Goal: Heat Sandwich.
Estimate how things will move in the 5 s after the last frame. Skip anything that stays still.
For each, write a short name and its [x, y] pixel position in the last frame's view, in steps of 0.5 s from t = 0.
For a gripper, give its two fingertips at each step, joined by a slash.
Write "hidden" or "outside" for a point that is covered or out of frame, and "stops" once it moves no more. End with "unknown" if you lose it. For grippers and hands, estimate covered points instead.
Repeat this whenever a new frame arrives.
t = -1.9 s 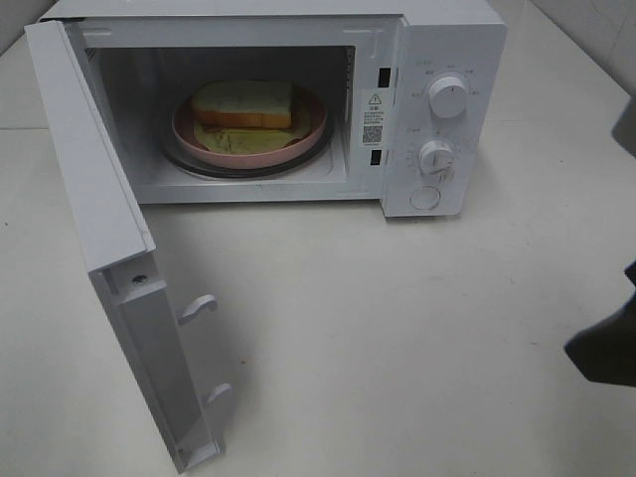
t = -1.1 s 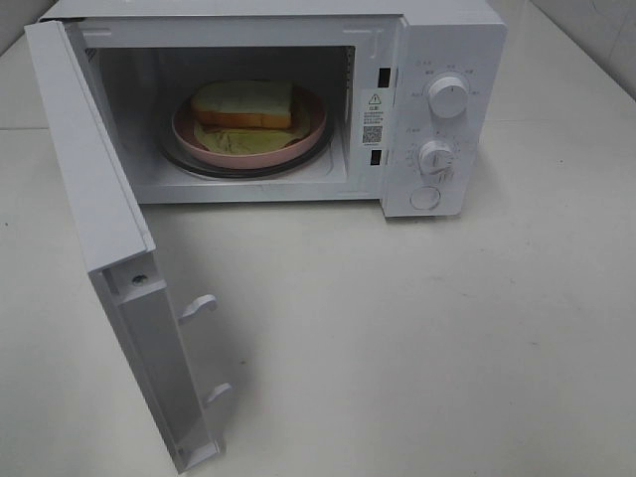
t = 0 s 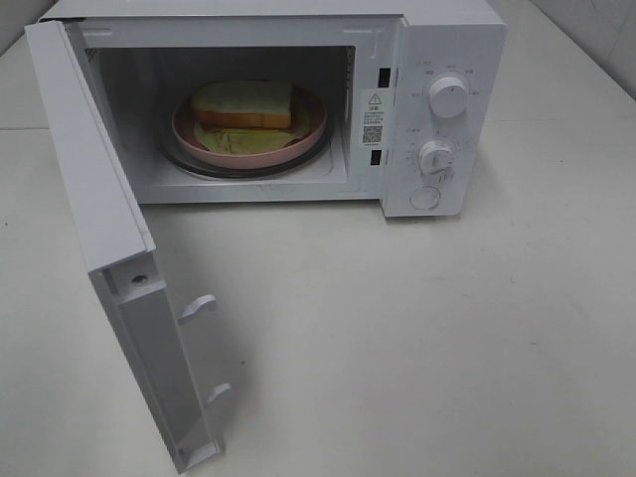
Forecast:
white microwave door: [117, 227] [117, 227] [117, 227] [117, 227] [117, 227] [117, 227] [117, 227] [117, 227] [117, 227] [117, 227] [163, 206]
left gripper: outside outside outside outside outside outside outside outside outside [75, 180]/[78, 189] [111, 174]/[115, 184]

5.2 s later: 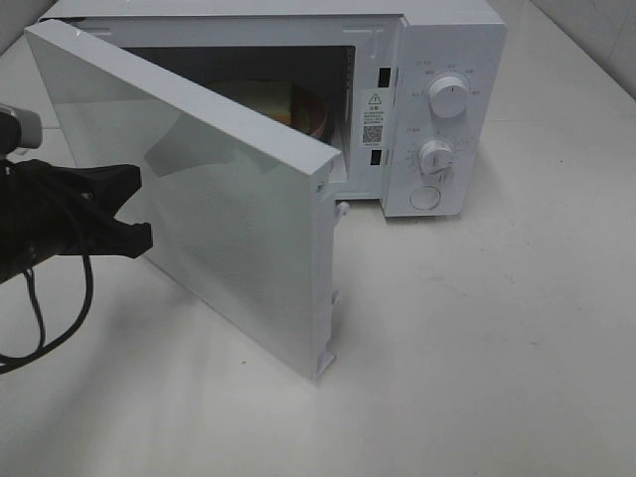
white microwave door: [193, 193] [205, 172] [218, 150] [231, 129] [231, 124] stops
left gripper: [135, 171]/[139, 181] [197, 148]/[202, 156] [258, 125]/[265, 132] [320, 102]/[328, 107] [343, 107]/[351, 112] [353, 108]/[361, 113] [352, 108]/[360, 113] [354, 113]/[362, 117] [348, 164]/[357, 172] [336, 246]/[346, 257] [209, 252]/[219, 253]

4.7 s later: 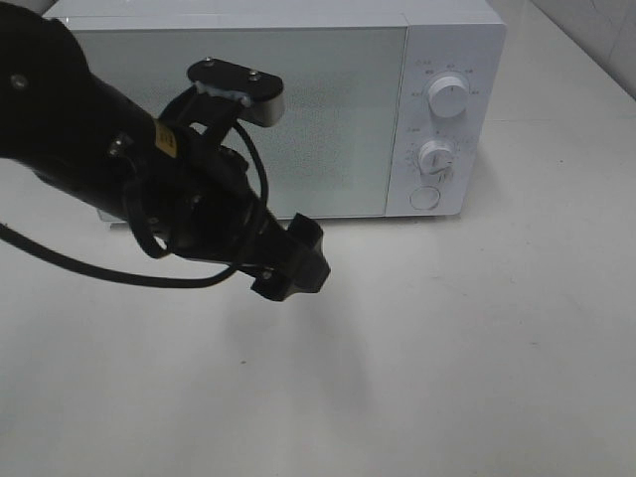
left gripper: [314, 267]/[323, 277] [139, 242]/[149, 237] outside outside outside outside outside outside outside outside outside

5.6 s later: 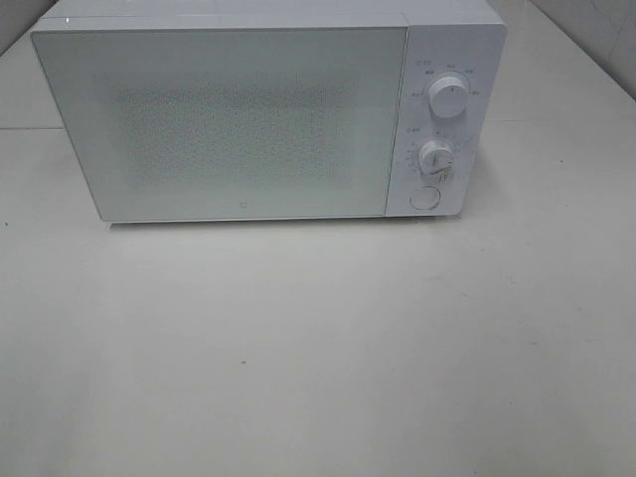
right gripper: outside outside outside outside outside [522, 171]/[566, 166] [490, 184]/[538, 182] [459, 197]/[510, 199] [431, 191]/[484, 195] [411, 161]/[466, 165] [401, 147]/[460, 152]

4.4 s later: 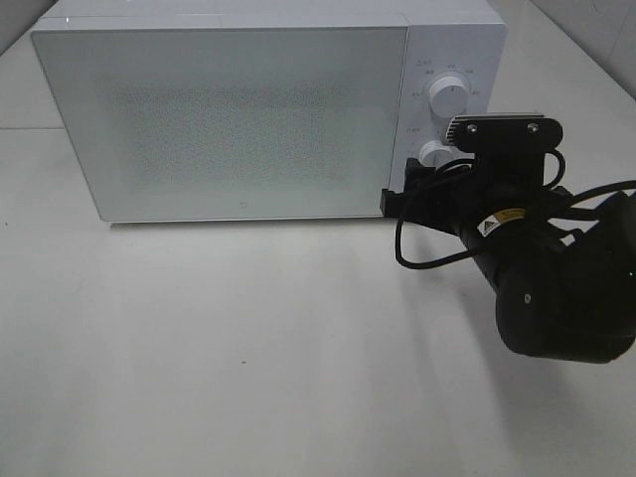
right gripper: [412, 164]/[467, 168] [403, 150]/[461, 155] [408, 149]/[457, 154] [417, 150]/[453, 155] [419, 151]/[452, 156] [422, 148]/[450, 161] [426, 144]/[447, 168] [434, 141]/[438, 172] [440, 140]/[432, 173] stops

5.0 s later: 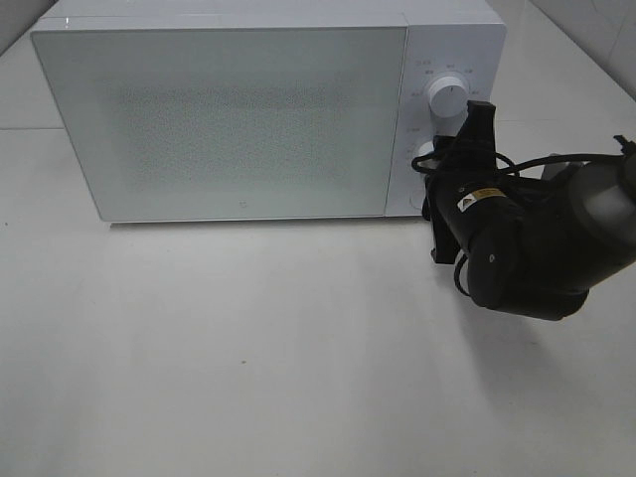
right gripper: [440, 140]/[432, 173] [440, 137]/[432, 188] [425, 146]/[428, 203] [403, 184]/[445, 229] [395, 269]/[434, 266] [412, 333]/[447, 303] [447, 382]/[477, 340] [572, 360]/[632, 284] outside outside outside

